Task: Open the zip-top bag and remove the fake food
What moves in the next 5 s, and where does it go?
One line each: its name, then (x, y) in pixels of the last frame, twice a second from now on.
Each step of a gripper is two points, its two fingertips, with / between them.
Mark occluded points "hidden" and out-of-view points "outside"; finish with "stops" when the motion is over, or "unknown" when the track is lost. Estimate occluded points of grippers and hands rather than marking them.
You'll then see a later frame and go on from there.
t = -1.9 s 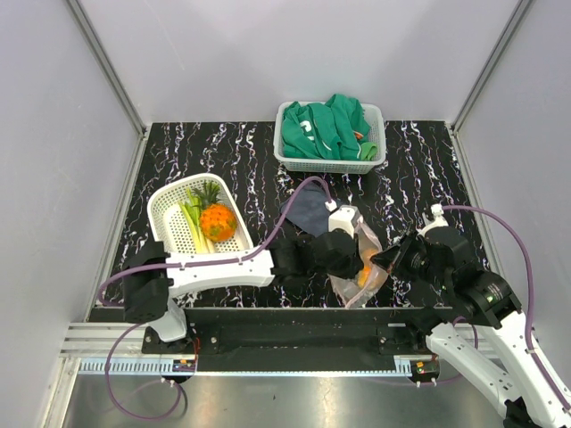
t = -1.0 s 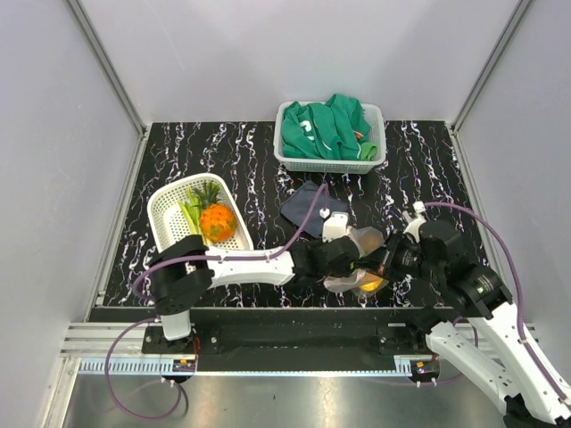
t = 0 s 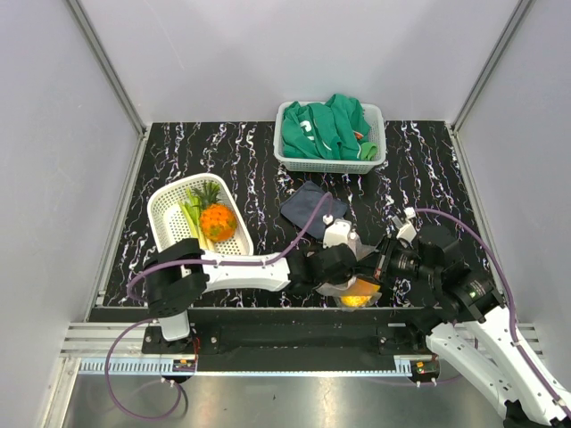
clear zip-top bag: (352, 273) (362, 268) (358, 266) (349, 266) (334, 280) (333, 275) (334, 273) (336, 269) stops
green fake lime: hidden hidden hidden hidden (314, 283) (312, 276) hidden hidden (319, 272) (318, 271) (323, 267)
yellow-orange fake fruit slice: (358, 294) (366, 287) (362, 283) (353, 283) (329, 302) (337, 288) (340, 282) (340, 281) (340, 280) (341, 281) (341, 286)
robot's left gripper: (333, 266)/(350, 271) (347, 260)/(368, 264) (350, 261)/(350, 261) (332, 268)/(348, 275) (332, 255)/(355, 268) (360, 250)/(366, 254) (337, 264)/(338, 265) (326, 257)/(331, 258) (337, 253)/(344, 253) (346, 258)/(349, 258) (342, 264)/(344, 264)
robot's right gripper: (345, 270)/(345, 270) (351, 274)/(351, 274) (356, 276)/(356, 276) (368, 268)/(368, 268) (369, 263)/(369, 263) (359, 253)/(359, 253) (352, 257)/(352, 257) (348, 259)/(348, 259) (348, 258)/(348, 258) (347, 256)/(347, 256) (350, 251)/(350, 251)

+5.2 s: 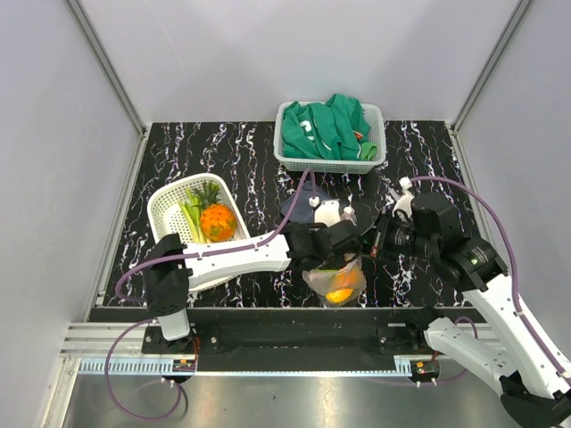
clear zip-top bag: (335, 264) (334, 262) (339, 261) (344, 259) (342, 254) (338, 255) (340, 264) (344, 262) (353, 256) (365, 253) (366, 255)
green fake lime: (327, 266) (332, 260) hidden hidden hidden (346, 256) (349, 258) (349, 253) (324, 259) (241, 245) (226, 255)
yellow-orange fake fruit slice: (342, 288) (337, 284) (339, 280) (343, 275) (335, 272) (326, 278) (332, 291) (334, 289) (341, 286) (362, 277) (368, 279)
robot's left gripper: (336, 259)/(340, 259) (319, 254)/(332, 254) (325, 249)/(349, 250) (332, 246)/(347, 246) (327, 244)/(340, 246) (336, 262)/(350, 268) (335, 261)/(350, 269) (343, 244)/(359, 246) (312, 258)/(324, 264) (215, 249)/(231, 247) (214, 252)/(240, 248)
robot's right gripper: (348, 248)/(348, 248) (347, 256)/(347, 256) (348, 258)/(348, 258) (351, 258)/(351, 258) (354, 259)/(354, 259) (372, 251)/(372, 251) (371, 251)/(371, 251) (373, 256)/(373, 256) (384, 247)/(384, 247) stops

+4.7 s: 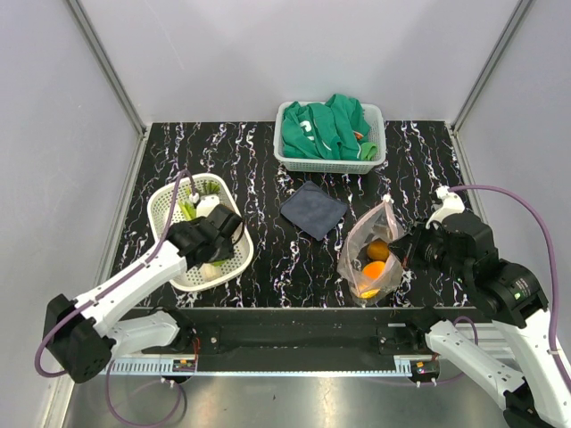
clear zip-top bag: (370, 254) (363, 256) (341, 260) (333, 263) (335, 266) (338, 270) (341, 273) (344, 275) (344, 268) (341, 265) (336, 267)
yellow-orange fake fruit slice: (371, 278) (366, 280) (338, 287) (329, 289) (333, 292) (334, 297) (335, 299) (338, 300) (332, 292) (328, 287) hidden
brown fake kiwi: (377, 251) (369, 249) (341, 257) (333, 260) hidden hidden hidden hidden hidden hidden hidden
robot's left gripper: (210, 253)/(226, 251) (239, 245)/(254, 243) (349, 245)/(352, 247) (354, 243)/(354, 243) (344, 248)/(344, 248) (344, 268)/(344, 268) (334, 278)/(346, 281) (336, 280)/(356, 285) (335, 276)/(351, 281) (334, 264)/(351, 273) (335, 249)/(351, 260)
robot's right gripper: (390, 245)/(390, 245) (380, 246)/(380, 246) (359, 243)/(359, 243) (355, 246)/(355, 246) (354, 248)/(354, 248) (354, 255)/(354, 255) (359, 265)/(359, 265) (362, 270)/(362, 270) (367, 271)/(367, 271) (376, 258)/(376, 258) (370, 259)/(370, 259)

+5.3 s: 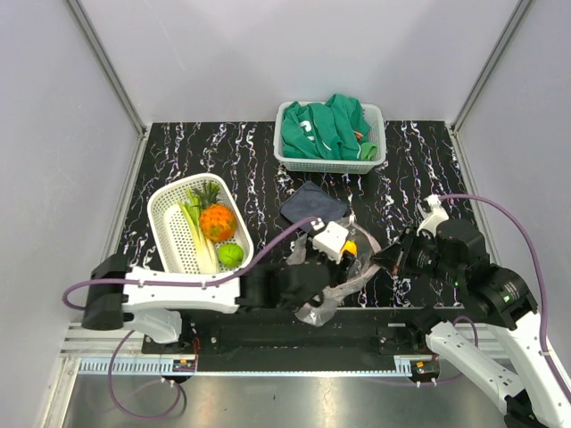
clear zip-top bag: (333, 267) (354, 263) (367, 257) (368, 256) (367, 256) (364, 257) (350, 266) (333, 274) (334, 277) (333, 276) (319, 272)
yellow-orange fake fruit slice: (344, 252) (355, 242) (296, 238) (216, 252) (184, 262) hidden (184, 262) stops
brown fake kiwi: hidden hidden (377, 254) (377, 254) (376, 254) (373, 256) (356, 264) (337, 277) (342, 279) (345, 275) (335, 275)
robot's left gripper: (335, 245)/(353, 256) (365, 236)/(383, 248) (292, 217)/(310, 219) (194, 245)/(212, 239) (181, 250)/(206, 241) (287, 243)/(294, 244) (363, 248)/(363, 248) (352, 254)/(352, 254) (341, 269)/(341, 269) (334, 266)/(349, 269) (317, 266)/(327, 267)
robot's right gripper: (372, 257)/(372, 257) (379, 257)/(379, 257) (381, 253)/(381, 253) (381, 253)/(381, 253) (381, 253)/(381, 253) (375, 254)/(375, 254) (360, 257)/(360, 257) (350, 258)/(350, 258) (353, 264)/(353, 264) (354, 269)/(354, 269) (344, 270)/(344, 270)

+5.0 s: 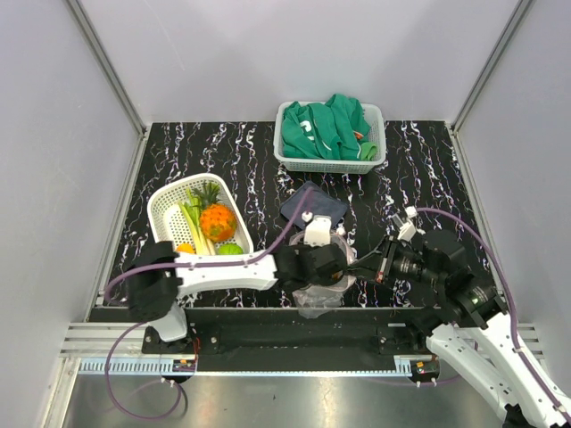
clear zip-top bag: (321, 273) (316, 273) (317, 274) (311, 271) (311, 271) (312, 271) (313, 272) (312, 272) (310, 274) (310, 270) (311, 267)
robot's left gripper: (317, 266)/(327, 267) (311, 271)/(314, 272) (308, 267)/(315, 268) (308, 268)/(313, 268) (310, 265)/(319, 266) (311, 267)/(324, 269) (309, 269)/(327, 273) (310, 269)/(326, 273) (308, 274)/(323, 277) (305, 267)/(318, 269) (317, 271)/(328, 273)
robot's right gripper: (344, 270)/(344, 270) (342, 275)/(342, 275) (343, 271)/(350, 277) (362, 229)/(375, 234) (338, 237)/(342, 239) (329, 252)/(331, 253) (326, 253)/(326, 253) (329, 254)/(329, 254) (336, 254)/(346, 259) (337, 272)/(355, 280) (340, 274)/(340, 274)

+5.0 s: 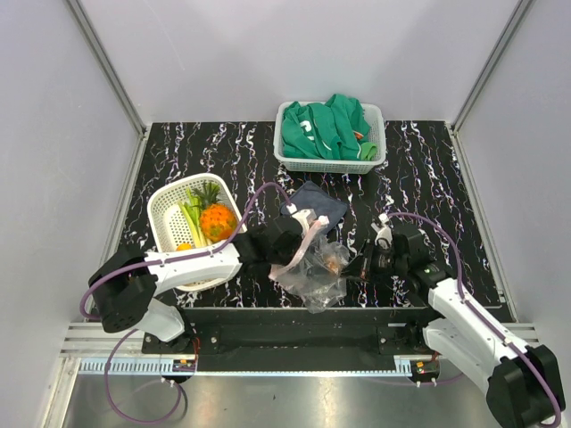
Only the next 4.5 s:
clear zip-top bag: (311, 267) (318, 265) (323, 267) (328, 268) (331, 268) (323, 272) (323, 273) (324, 274) (324, 273) (324, 268)
brown fake kiwi: (332, 264) (326, 267) hidden hidden hidden (326, 290) (329, 286) (330, 289) (327, 285) (313, 268)
robot's left gripper: (317, 271)/(328, 273) (310, 278)/(310, 278) (324, 268)/(332, 271) (324, 271)/(337, 277) (329, 274)/(343, 280) (319, 276)/(335, 280) (321, 275)/(331, 277) (323, 277)/(337, 281) (331, 280)/(339, 283) (313, 256)/(323, 258)
robot's right gripper: (340, 274)/(340, 274) (351, 273)/(351, 273) (352, 274)/(352, 274) (351, 274)/(351, 274) (351, 275)/(351, 275) (344, 280)/(354, 286) (346, 293)/(350, 296) (348, 293)/(348, 293) (348, 292)/(348, 292) (350, 286)/(350, 286)

